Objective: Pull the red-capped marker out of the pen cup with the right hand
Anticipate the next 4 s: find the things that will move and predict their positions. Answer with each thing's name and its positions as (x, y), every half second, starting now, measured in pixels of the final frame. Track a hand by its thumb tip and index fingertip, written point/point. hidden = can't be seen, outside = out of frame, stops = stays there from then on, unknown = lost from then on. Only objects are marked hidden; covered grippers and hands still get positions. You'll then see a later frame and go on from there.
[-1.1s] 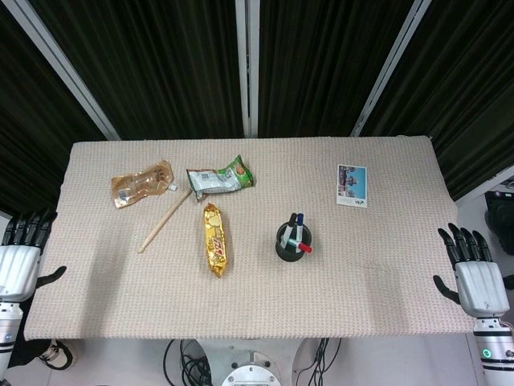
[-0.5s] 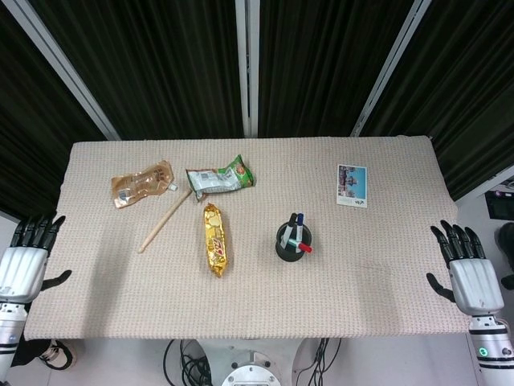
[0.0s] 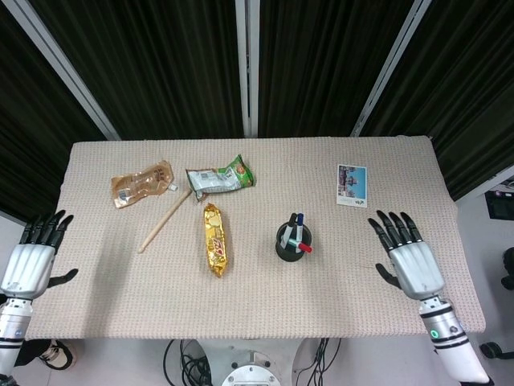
red-capped marker: (298, 244) (298, 244) (298, 244) (298, 244) (303, 242) (316, 234) (350, 222) (339, 240) (312, 260)
right robot hand: (377, 265)/(369, 219) (324, 257)/(308, 220) (311, 254)/(301, 232) (307, 252)/(300, 236) (312, 250)/(309, 237) (328, 244)/(326, 234) (361, 236)/(359, 225) (362, 252)/(359, 236) (411, 260)/(415, 218)

